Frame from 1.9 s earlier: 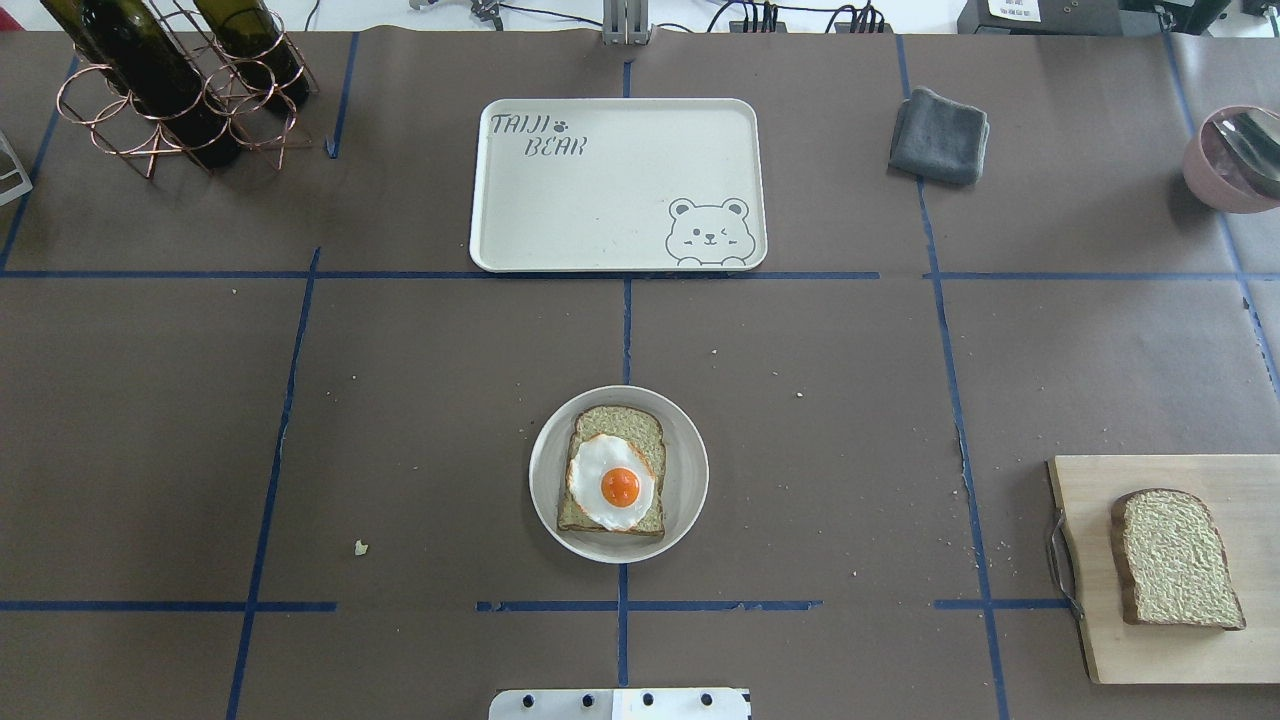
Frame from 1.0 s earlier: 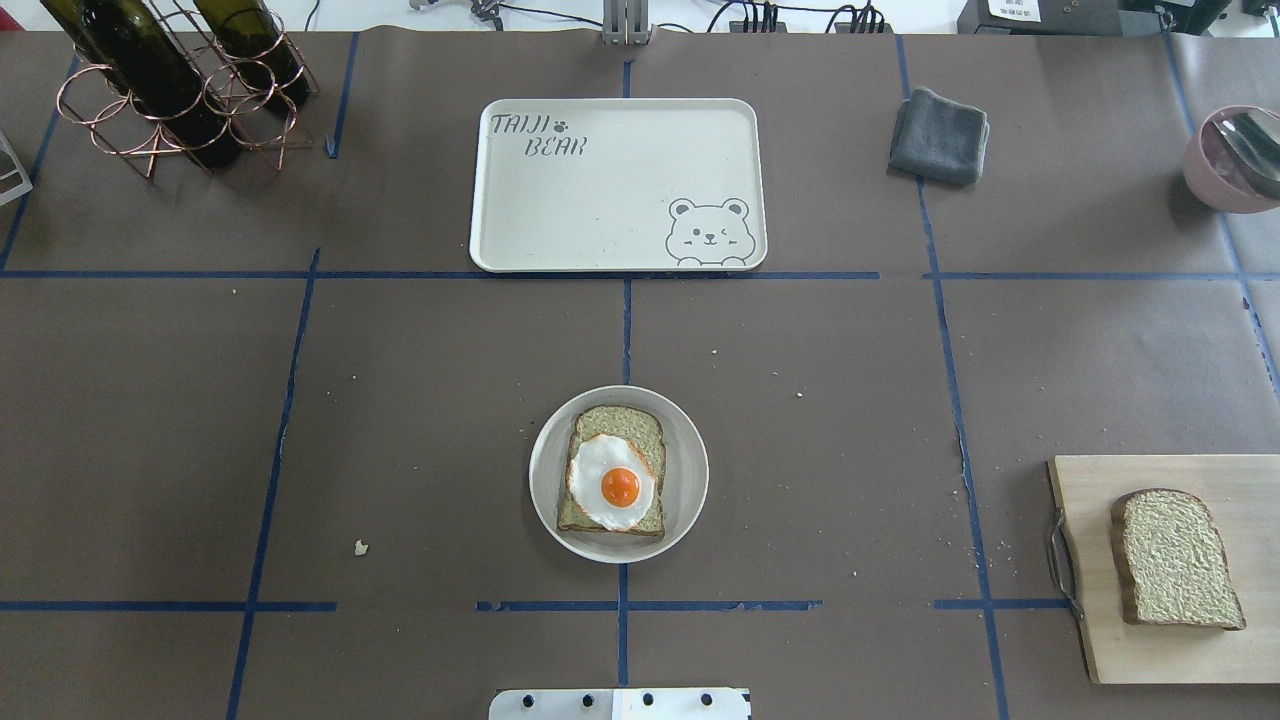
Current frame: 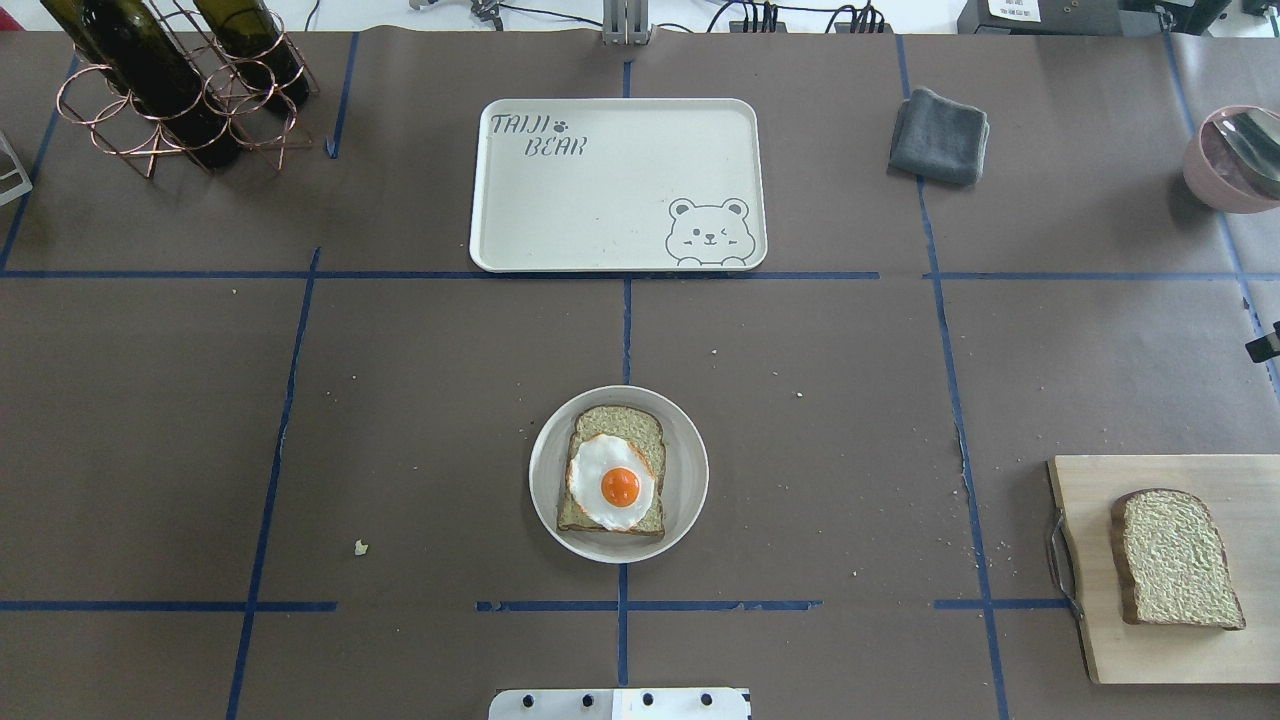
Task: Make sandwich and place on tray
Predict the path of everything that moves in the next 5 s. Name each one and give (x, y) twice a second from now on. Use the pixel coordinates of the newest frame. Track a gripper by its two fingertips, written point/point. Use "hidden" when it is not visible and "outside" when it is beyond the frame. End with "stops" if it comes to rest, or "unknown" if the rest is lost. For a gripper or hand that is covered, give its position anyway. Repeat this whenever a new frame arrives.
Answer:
plain bread slice: (1176, 560) (1176, 560) (1176, 560) (1176, 560) (1176, 560) (1176, 560) (1163, 560) (1149, 560) (1046, 511) (794, 463) (705, 458)
robot's right gripper: (1251, 353)/outside (1176, 421)/(1235, 421) (1185, 502)/(1245, 500) (1197, 531)/(1253, 532) (1189, 549)/(1228, 551) (1190, 557)/(1214, 559) (1198, 558)/(1204, 558) (1196, 558)/(1199, 558) (1098, 513)/(1100, 513) (850, 451)/(853, 453) (659, 479)/(662, 481)

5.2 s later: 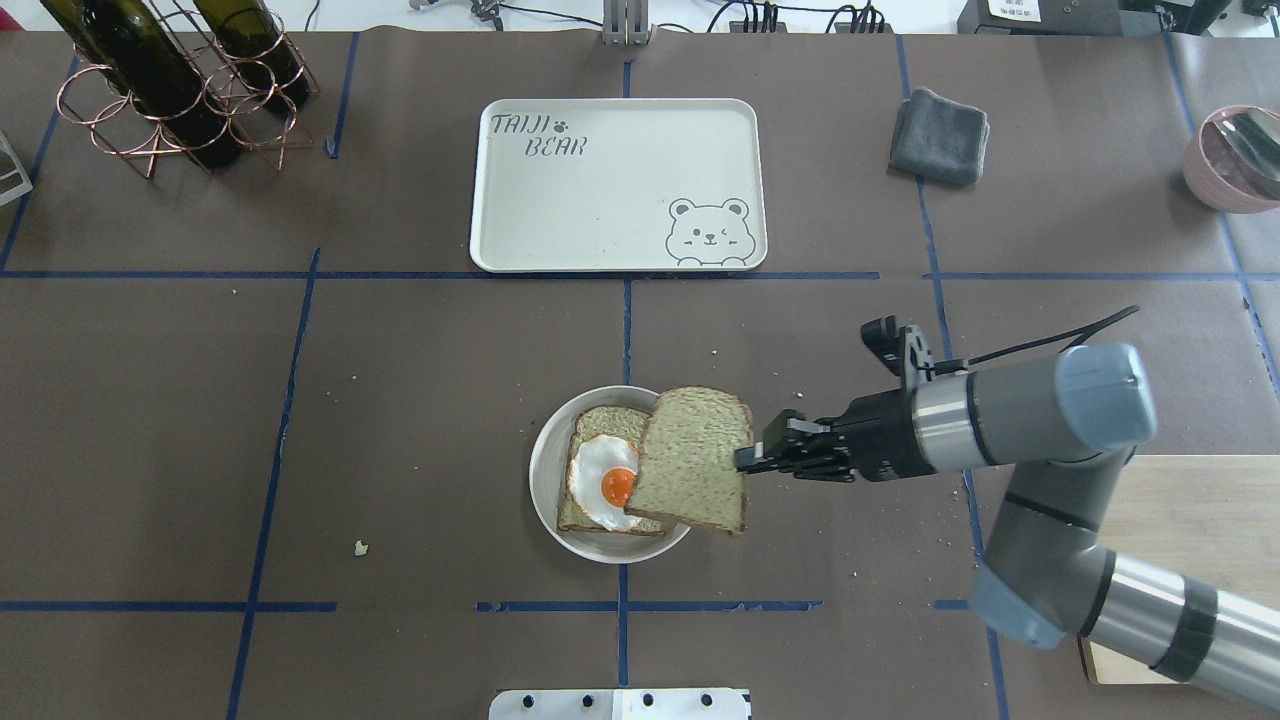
plain bread slice: (690, 460) (662, 464) (634, 469) (612, 472) stops
robot's left gripper: outside outside outside outside (114, 309)/(181, 310) (420, 448)/(468, 434) (502, 493)/(544, 483) (515, 500)/(549, 493) (522, 494)/(554, 488) (527, 493)/(556, 488) (541, 491)/(551, 489)
robot's right gripper: (649, 482)/(652, 483) (652, 473)/(655, 475) (657, 473)/(660, 475) (642, 463)/(677, 474) (698, 396)/(753, 423) (783, 321)/(842, 352) (798, 314)/(859, 341) stops

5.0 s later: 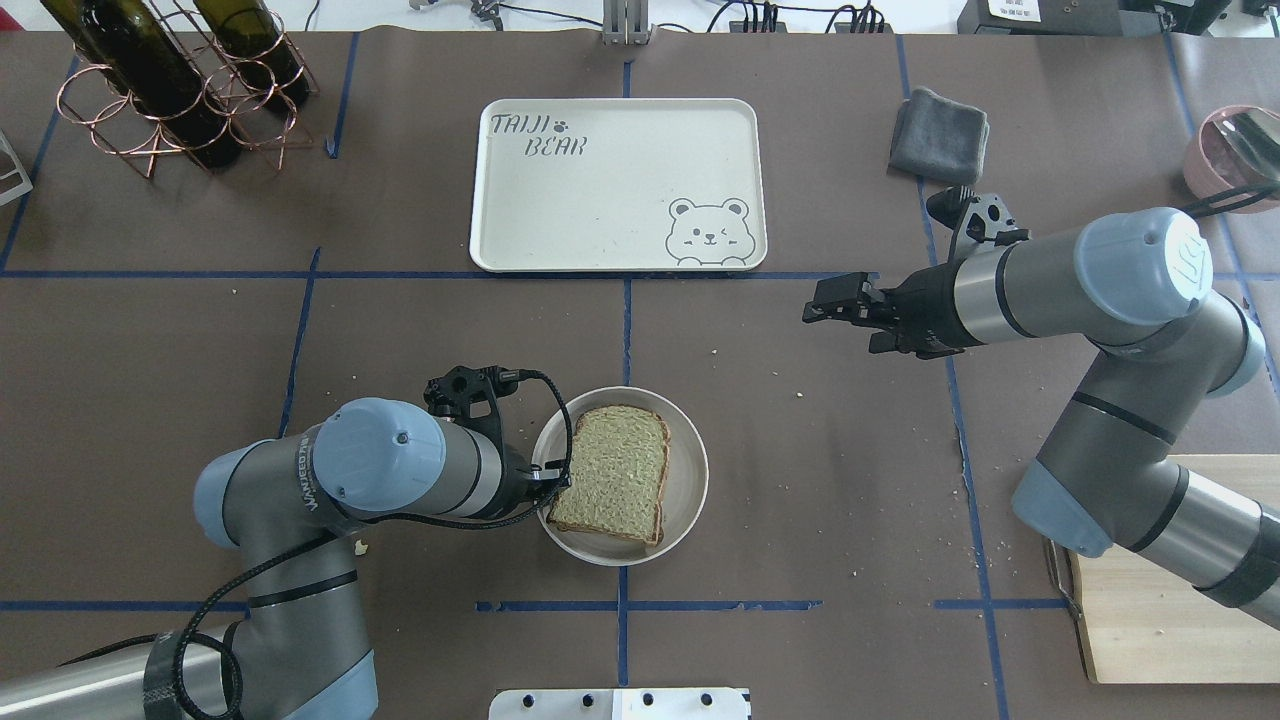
plain bread slice: (610, 474) (632, 473) (646, 451) (655, 362) (664, 225) (660, 157) (642, 160) stops
round white plate: (620, 476) (636, 475) (647, 454) (657, 371) (667, 241) (662, 173) (646, 172) (641, 178) stops
bread slice with egg: (614, 476) (632, 475) (644, 456) (653, 373) (663, 244) (658, 177) (642, 178) stops
fried egg: hidden hidden hidden hidden (664, 243) (660, 175) (644, 176) stops
robot's left gripper: (541, 491)/(551, 489) (557, 486)/(563, 486) (577, 455)/(581, 453) (594, 361)/(596, 358) (616, 251)/(618, 248) (607, 228)/(609, 225) (595, 228)/(597, 225) (590, 235)/(599, 221) (570, 239)/(582, 223) (489, 278)/(506, 259) (260, 327)/(295, 314)
robot's right gripper: (806, 315)/(866, 343) (806, 314)/(866, 343) (815, 319)/(875, 347) (841, 333)/(901, 361) (865, 345)/(926, 373) (868, 347)/(929, 375) (867, 347)/(928, 375) (868, 347)/(928, 375) (867, 347)/(927, 375) (912, 324)/(974, 356) (1076, 314)/(1148, 325)

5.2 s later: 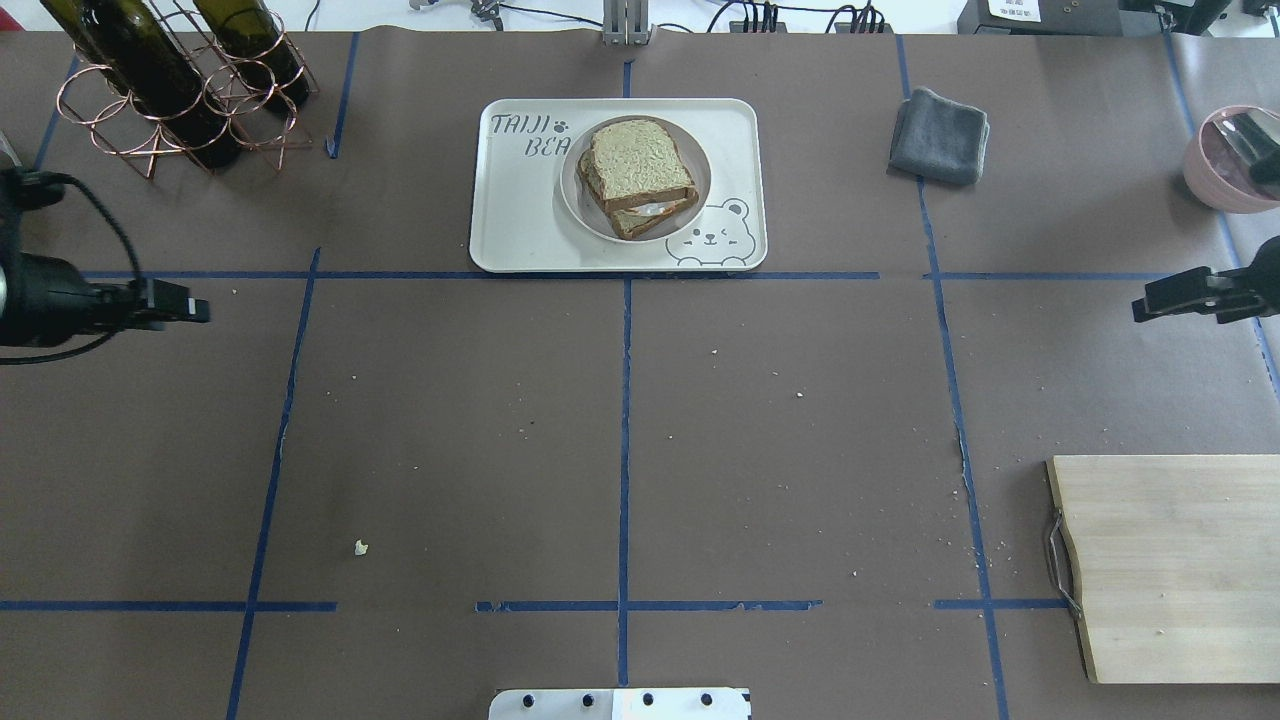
robot's left gripper: (159, 318)/(200, 312) outside outside outside outside outside outside outside outside outside outside
robot's right gripper: (1139, 314)/(1215, 315) outside outside outside outside outside outside outside outside stops

